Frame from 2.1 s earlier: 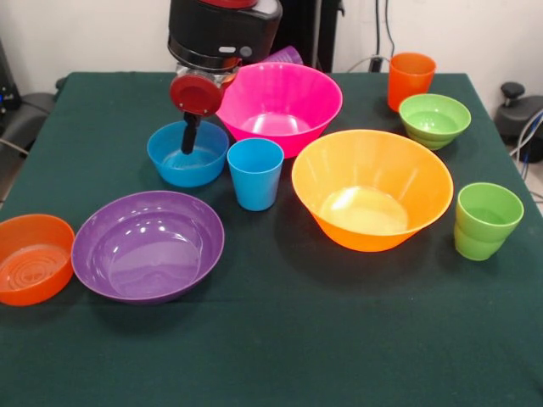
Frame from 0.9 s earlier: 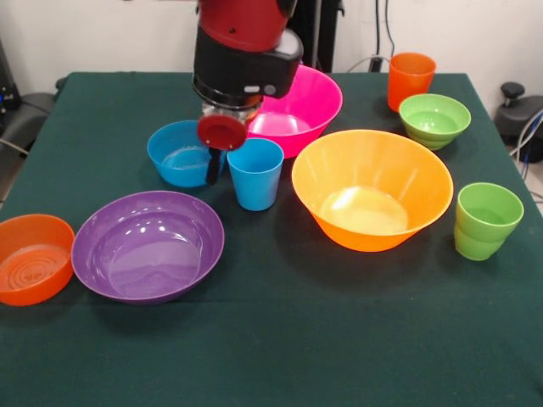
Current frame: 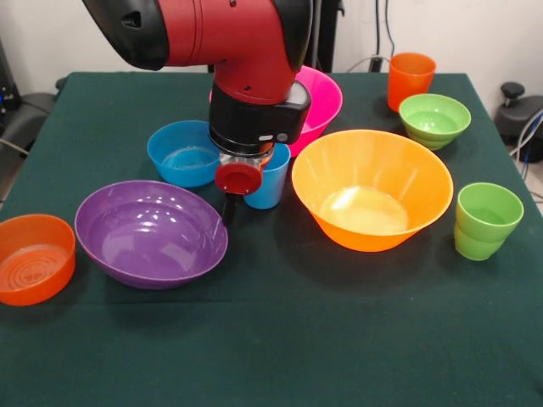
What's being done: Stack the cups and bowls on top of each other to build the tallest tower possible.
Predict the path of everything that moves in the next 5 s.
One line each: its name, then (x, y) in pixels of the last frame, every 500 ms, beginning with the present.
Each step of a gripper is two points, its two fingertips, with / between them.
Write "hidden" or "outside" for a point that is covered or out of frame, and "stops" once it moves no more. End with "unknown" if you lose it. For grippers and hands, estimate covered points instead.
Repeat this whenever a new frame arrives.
purple bowl: (151, 234) (148, 235) (142, 241) stops
gripper: (223, 219)/(225, 198) (224, 220)/(226, 199) (228, 219)/(229, 198) (213, 209)/(214, 188) (205, 206)/(206, 186) (212, 211)/(213, 191) (216, 214)/(218, 193) (220, 212)/(221, 192) (234, 209)/(233, 188) stops

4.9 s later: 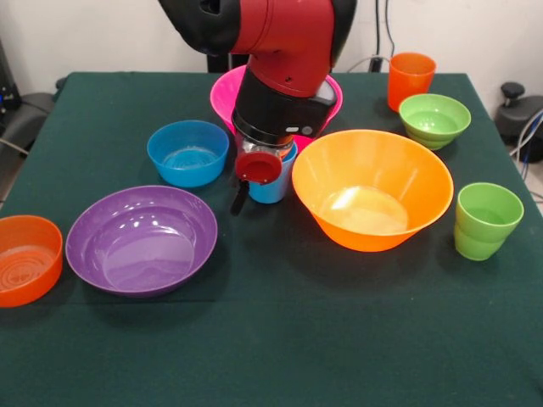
gripper: (231, 208)/(231, 187) (216, 208)/(218, 188) (160, 196)/(165, 177) (137, 192)/(135, 171) (169, 229)/(159, 207) (203, 253)/(187, 233) (185, 236)/(170, 216) (162, 223)/(148, 204) (166, 221)/(152, 202) (170, 212)/(156, 194) (155, 197)/(142, 179)

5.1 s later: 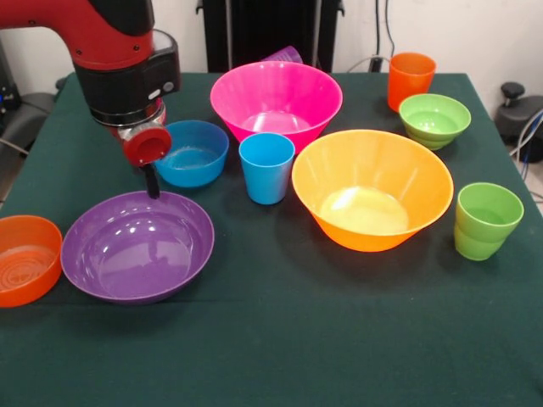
gripper: (151, 194)/(139, 176) (139, 189)/(128, 171) (133, 191)/(122, 174) (136, 205)/(124, 188) (138, 211)/(126, 195) (138, 212)/(127, 195) (139, 212)/(127, 196) (134, 206)/(130, 202) (132, 205)/(131, 203) (132, 204)/(130, 202) (119, 211)/(119, 210)

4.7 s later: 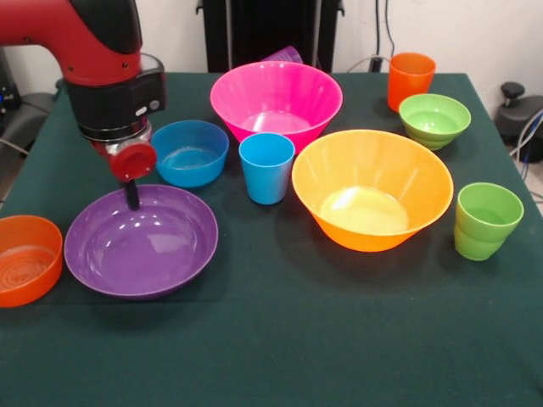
purple bowl: (141, 242) (152, 255) (167, 267) (209, 274) (285, 289) (368, 311) (455, 302) (509, 260) (492, 238) (389, 219) (281, 180)
gripper: (130, 204)/(129, 203) (115, 217)/(115, 217) (127, 228)/(127, 228) (162, 233)/(162, 233) (233, 247)/(233, 247) (295, 265)/(295, 265) (372, 265)/(372, 265) (425, 202)/(425, 202) (403, 181)/(403, 181) (305, 166)/(305, 166) (222, 123)/(222, 123)

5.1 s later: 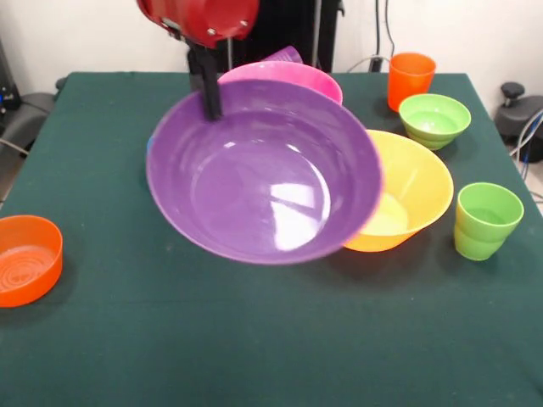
purple bowl: (264, 171) (241, 145) (253, 138) (253, 140) (265, 148) (275, 156) (288, 162) (300, 154) (270, 140) (256, 133) (277, 124)
gripper: (208, 115)/(208, 115) (188, 92)/(188, 92) (204, 85)/(204, 85) (202, 82)/(202, 82) (225, 97)/(225, 97) (243, 102)/(243, 102) (245, 117)/(245, 117) (265, 114)/(265, 114) (240, 97)/(240, 97) (215, 93)/(215, 93) (246, 90)/(246, 90)

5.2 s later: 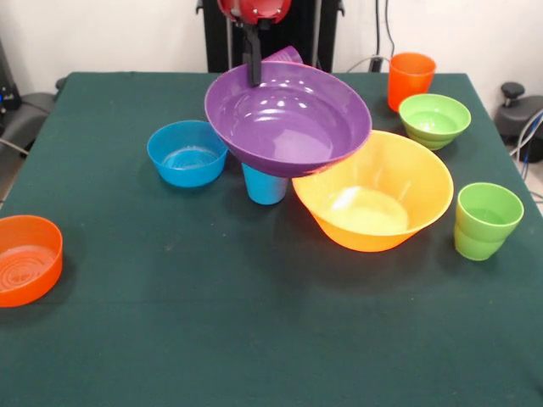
purple bowl: (288, 119) (294, 107) (329, 102) (361, 102) (357, 103) (347, 102) (341, 100) (330, 100) (320, 100) (303, 100) (309, 100)
gripper: (250, 81)/(250, 81) (257, 67)/(257, 67) (300, 67)/(300, 67) (326, 68)/(326, 68) (313, 70)/(313, 70) (306, 71)/(306, 71) (300, 69)/(300, 69) (292, 69)/(292, 69) (283, 68)/(283, 68) (271, 68)/(271, 68) (278, 69)/(278, 69)

